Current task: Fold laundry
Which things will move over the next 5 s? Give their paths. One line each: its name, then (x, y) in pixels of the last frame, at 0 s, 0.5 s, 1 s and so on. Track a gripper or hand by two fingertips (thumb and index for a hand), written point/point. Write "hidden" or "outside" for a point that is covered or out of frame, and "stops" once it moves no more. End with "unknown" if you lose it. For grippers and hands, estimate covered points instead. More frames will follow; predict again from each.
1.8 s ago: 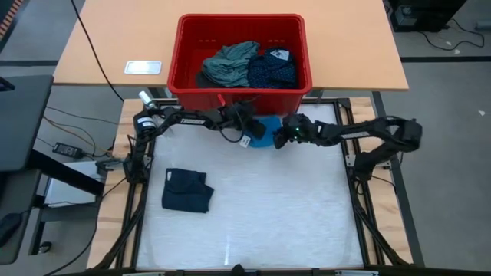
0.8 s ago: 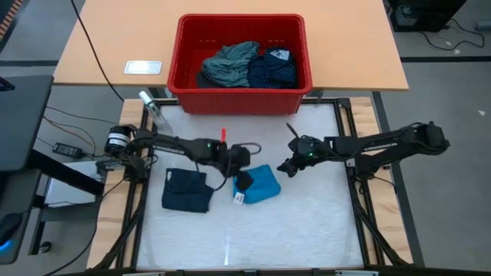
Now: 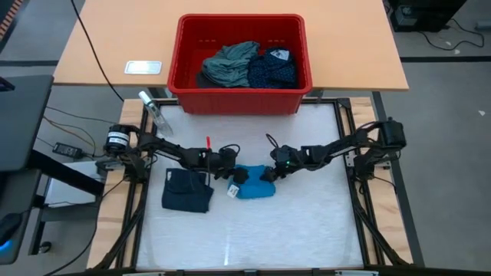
folded blue garment: (252, 182) (235, 180) (217, 178) (197, 183) (181, 188) (183, 185) (183, 184) stops
robot's left gripper: (237, 171)/(248, 176) (245, 173)/(246, 174) (220, 168)/(221, 169) (186, 181)/(187, 182) (178, 179)/(181, 183) (180, 168)/(184, 176) (178, 165)/(183, 173) (184, 157)/(188, 167) (184, 175)/(188, 182) (198, 121)/(203, 130) (206, 78)/(213, 80)
robot's right gripper: (261, 179)/(269, 176) (255, 175)/(256, 175) (230, 169)/(231, 169) (198, 180)/(199, 180) (197, 194)/(199, 193) (193, 179)/(196, 177) (197, 170)/(201, 168) (200, 162)/(204, 160) (223, 145)/(227, 141) (259, 80)/(264, 77) (271, 67)/(277, 61)

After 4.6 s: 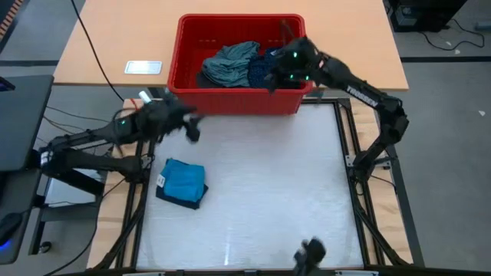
teal patterned shirt: (230, 65) (230, 65) (230, 65) (230, 65) (231, 65) (227, 47) (242, 61) (230, 95) (245, 140) (241, 148) (229, 199)
hand on the left: outside outside outside (197, 229)/(189, 215) (193, 223)/(189, 210) (195, 241)/(186, 229) outside outside outside outside outside
robot's left gripper: (199, 106)/(206, 113) (207, 75)/(214, 77) (207, 57)/(214, 59) (214, 55)/(220, 59) (215, 64)/(217, 66) (226, 26)/(226, 26) (246, 24)/(246, 24) (219, 55)/(219, 55) (246, 149)/(246, 149) (237, 194)/(237, 194) (211, 262)/(211, 262)
robot's right gripper: (264, 74)/(269, 70) (269, 64)/(275, 58) (269, 68)/(276, 63) (267, 70)/(274, 66) (267, 72)/(273, 68) (266, 52)/(272, 48) (279, 33)/(285, 28) (290, 65)/(295, 60) (301, 113)/(305, 105) (302, 130)/(305, 119) (296, 135)/(299, 124)

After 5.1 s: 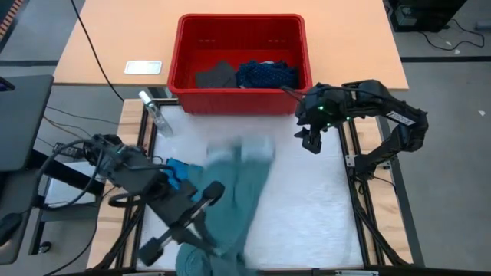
teal patterned shirt: (226, 211) (236, 200) (246, 189) (255, 179) (265, 166) (274, 153) (286, 140) (301, 129) (302, 127) (298, 134) (285, 154)
robot's left gripper: (218, 255)/(218, 255) (243, 196)/(243, 196) (264, 159)/(264, 159) (261, 177)/(261, 177) (265, 167)/(265, 168) (247, 141)/(252, 149) (249, 130)/(259, 143) (275, 122)/(283, 136) (284, 124)/(285, 125) (259, 114)/(259, 114) (237, 142)/(237, 142)
robot's right gripper: (295, 137)/(297, 126) (280, 159)/(280, 147) (287, 163)/(288, 151) (280, 180)/(280, 168) (263, 183)/(261, 171) (266, 145)/(266, 145) (301, 98)/(301, 97) (308, 93)/(308, 93) (311, 85)/(311, 85) (306, 113)/(306, 113) (328, 130)/(328, 130)

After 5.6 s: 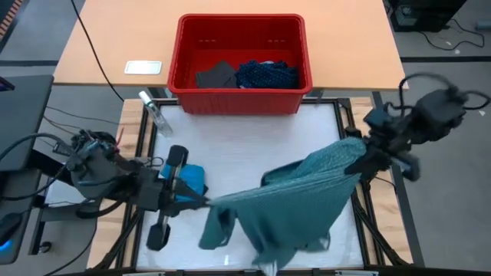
teal patterned shirt: (288, 203) (273, 182) (264, 170) (264, 170) (264, 170) (264, 170) (264, 170) (262, 171) (260, 171) (264, 176) (271, 185)
robot's left gripper: (213, 206)/(213, 206) (217, 134)/(217, 134) (208, 116)/(212, 120) (236, 137)/(239, 145) (256, 199)/(256, 208) (264, 221)/(265, 229) (265, 218)/(265, 219) (239, 209)/(239, 209) (238, 210)/(238, 210) (238, 206)/(238, 206) (247, 251)/(247, 251)
robot's right gripper: (347, 173)/(347, 173) (300, 120)/(300, 119) (291, 105)/(298, 97) (299, 150)/(303, 143) (309, 200)/(312, 193) (312, 218)/(313, 210) (308, 219)/(310, 212) (306, 215)/(307, 209) (311, 216)/(312, 210) (324, 215)/(324, 214) (344, 244)/(344, 244)

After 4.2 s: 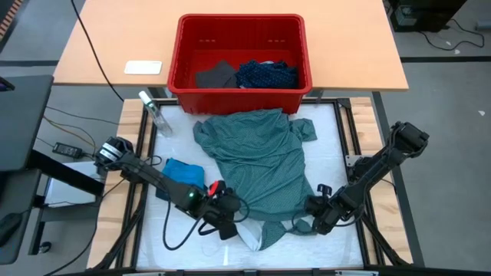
folded blue garment: (183, 181) (183, 181) (183, 181) (183, 181) (180, 184) (176, 188) stops
folded dark navy garment: (181, 187) (181, 187) (181, 187) (181, 187) (178, 189) (174, 192) stops
teal patterned shirt: (260, 171) (267, 180) (273, 188) (280, 197) (282, 200) (280, 202) (279, 204) (276, 203) (272, 199) (267, 195) (262, 190)
robot's left gripper: (238, 208)/(238, 208) (243, 221)/(243, 221) (244, 257)/(244, 259) (243, 197)/(244, 203) (221, 175)/(225, 178) (232, 189)/(234, 193) (226, 159)/(229, 162) (215, 165)/(218, 168) (238, 137)/(240, 141) (224, 141)/(226, 145) (212, 124)/(214, 127)
robot's right gripper: (312, 213)/(312, 212) (333, 224)/(333, 224) (353, 256)/(353, 254) (313, 220)/(315, 214) (295, 212)/(296, 210) (292, 207)/(294, 205) (311, 221)/(313, 218) (293, 172)/(295, 171) (283, 173)/(284, 173) (276, 143)/(276, 143) (280, 171)/(280, 171)

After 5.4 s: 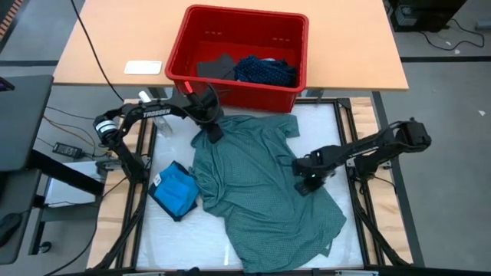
teal patterned shirt: (262, 190) (273, 177) (275, 175) (273, 182) (272, 189) (270, 186) (263, 174) (256, 161) (257, 163) (260, 167) (265, 172)
robot's left gripper: (217, 131)/(219, 134) (215, 134)/(217, 137) (219, 152)/(220, 156) (202, 173)/(202, 177) (212, 175)/(211, 179) (234, 156)/(234, 160) (211, 133)/(213, 135) (207, 130)/(208, 131) (213, 141)/(214, 144) (219, 158)/(220, 162) (207, 191)/(208, 195)
robot's right gripper: (310, 192)/(310, 191) (324, 158)/(324, 158) (297, 186)/(297, 186) (306, 241)/(306, 240) (320, 260)/(320, 260) (312, 197)/(312, 196) (298, 159)/(298, 159) (298, 155)/(298, 155) (324, 191)/(325, 190) (307, 194)/(308, 194) (323, 217)/(323, 217)

